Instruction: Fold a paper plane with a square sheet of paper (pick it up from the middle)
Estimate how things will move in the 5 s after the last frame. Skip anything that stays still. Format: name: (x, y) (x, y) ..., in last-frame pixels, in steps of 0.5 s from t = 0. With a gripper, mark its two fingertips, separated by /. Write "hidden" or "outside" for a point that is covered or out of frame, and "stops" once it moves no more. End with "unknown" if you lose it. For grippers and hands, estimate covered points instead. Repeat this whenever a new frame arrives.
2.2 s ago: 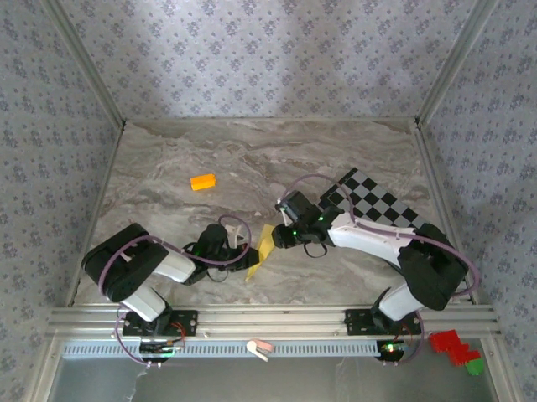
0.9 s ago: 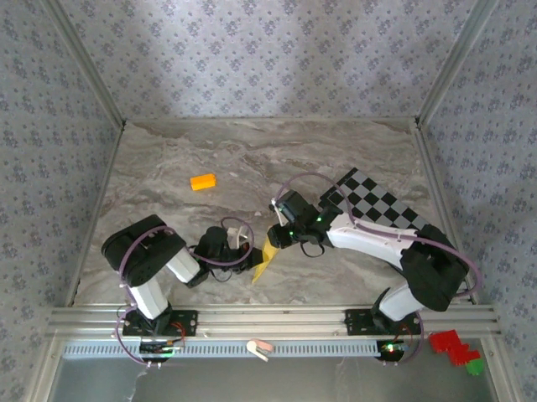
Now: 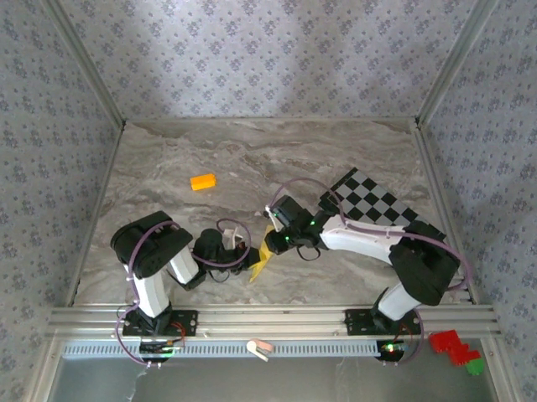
robot's left gripper: (265, 256)/(265, 256) (264, 256)/(264, 256) (264, 256)/(264, 255) (264, 256)/(264, 256) (264, 256)/(265, 256) (264, 256)/(264, 256) (264, 257)/(264, 257) (252, 259)/(256, 257) (257, 261)/(260, 260) (262, 262)/(264, 262) (258, 259)/(259, 259)

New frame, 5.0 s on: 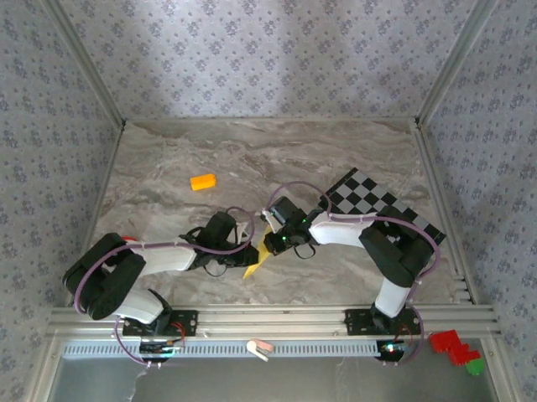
robot's left gripper: (258, 259)/(259, 259) (256, 263)/(257, 263) (255, 264)/(256, 264) (258, 265)/(260, 265) (257, 267)/(259, 267) (254, 265)/(256, 265) (254, 263)/(256, 263) (254, 266)/(256, 266) (251, 264)/(253, 264) (251, 264)/(252, 264) (247, 263)/(249, 262)

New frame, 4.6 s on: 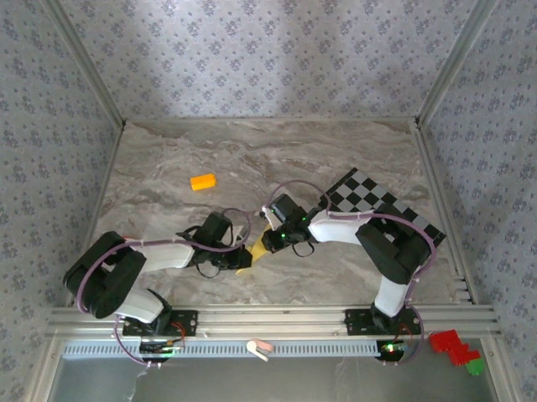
robot's left gripper: (250, 264)/(252, 263) (246, 263)/(248, 262) (243, 265)/(244, 265) (236, 269)/(236, 269) (252, 256)/(254, 256) stops

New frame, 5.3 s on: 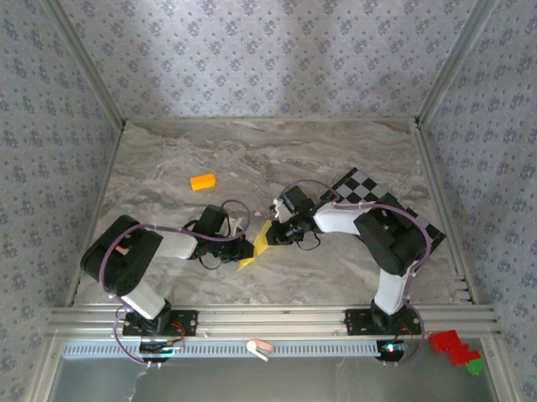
yellow paper plane: (263, 240) (265, 240) (261, 239) (256, 240) (254, 242) (254, 244) (258, 243) (259, 243) (255, 239) (237, 230) (233, 224)
robot's left gripper: (255, 257)/(255, 257) (255, 257)/(255, 257) (254, 255)/(254, 255) (227, 231)/(234, 228) (216, 242)/(223, 238) (218, 246)/(228, 242) (239, 247)/(250, 247) (253, 236)/(261, 237) (262, 236)/(262, 236) (233, 216)/(233, 216) (231, 213)/(232, 213)
robot's right gripper: (268, 243)/(270, 243) (282, 232)/(283, 232) (296, 220)/(298, 220) (272, 228)/(287, 226) (252, 236)/(278, 232) (265, 244)/(289, 243) (271, 243)/(291, 245) (274, 243)/(291, 245) (274, 242)/(292, 245) (283, 219)/(302, 223) (294, 216)/(314, 220)

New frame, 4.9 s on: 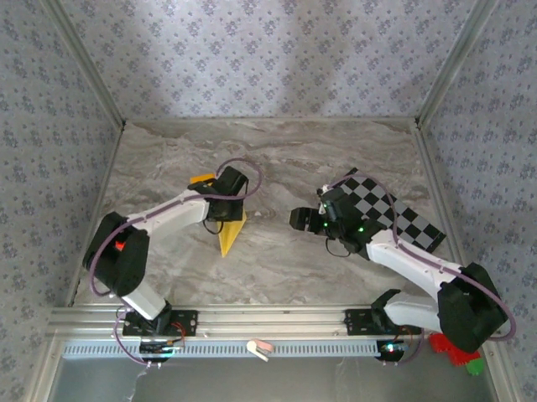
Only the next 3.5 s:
robot's left gripper: (229, 213)/(230, 213) (235, 216)/(239, 216) (229, 213)/(242, 213) (175, 189)/(205, 184) (136, 200)/(165, 190) (143, 200)/(172, 193) (151, 197)/(180, 194) (152, 197)/(180, 194)
robot's right gripper: (293, 217)/(314, 220) (293, 219)/(313, 223) (294, 220)/(314, 223) (335, 196)/(367, 198) (381, 208)/(411, 217) (373, 193)/(402, 201) (366, 191)/(395, 196) (364, 190)/(393, 194)

